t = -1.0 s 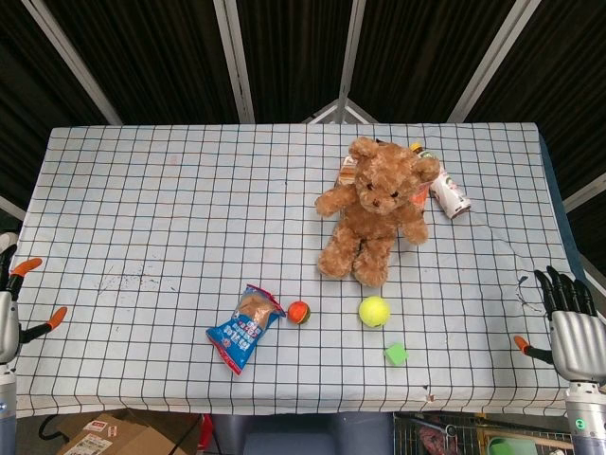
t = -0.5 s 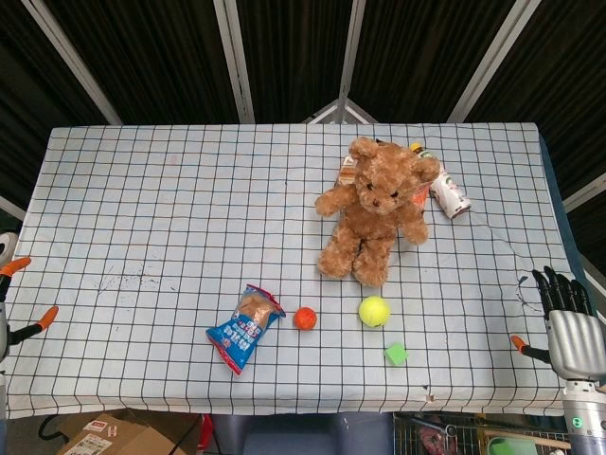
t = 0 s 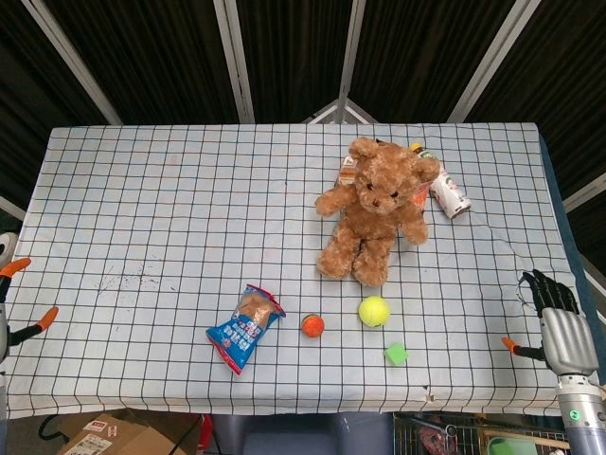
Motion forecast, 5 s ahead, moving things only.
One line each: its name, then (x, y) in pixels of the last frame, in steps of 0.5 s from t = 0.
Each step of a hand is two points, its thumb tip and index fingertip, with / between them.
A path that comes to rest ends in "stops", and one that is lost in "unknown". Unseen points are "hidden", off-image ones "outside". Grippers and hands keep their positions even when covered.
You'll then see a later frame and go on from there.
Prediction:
left robot hand: (56, 309)/(29, 261) (42, 306)/(10, 260) (45, 303)/(13, 257) (46, 301)/(15, 256) (48, 299)/(17, 254) (46, 298)/(16, 253) (44, 297)/(14, 252) stops
right robot hand: (504, 339)/(524, 273) (485, 297)/(504, 243) (462, 263)/(477, 223) (445, 251)/(459, 220) (427, 252)/(443, 221) (417, 248)/(438, 219) (412, 245)/(436, 217) (408, 242)/(430, 221) (406, 236)/(425, 226) stops

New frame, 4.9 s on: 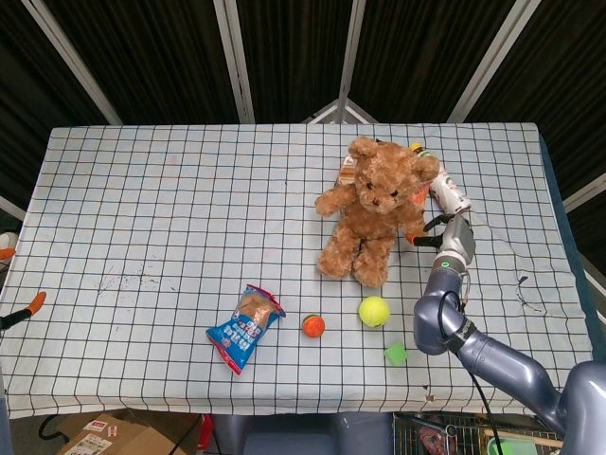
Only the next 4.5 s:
left robot hand: (44, 293)/(14, 251) (44, 293)/(13, 251) (44, 292)/(15, 250) (46, 292)/(16, 251) (47, 292)/(18, 251) (47, 293)/(17, 252) (46, 293)/(17, 252) (45, 293)/(15, 252) (44, 295)/(16, 254) (53, 302)/(28, 259)
right robot hand: (407, 236)/(424, 228) (404, 236)/(425, 216) (405, 231)/(423, 218) (407, 236)/(425, 223) (408, 238)/(426, 226) (405, 238)/(423, 225) (404, 238)/(422, 222) (408, 243)/(436, 220) (442, 265)/(474, 230) (508, 301)/(545, 248)

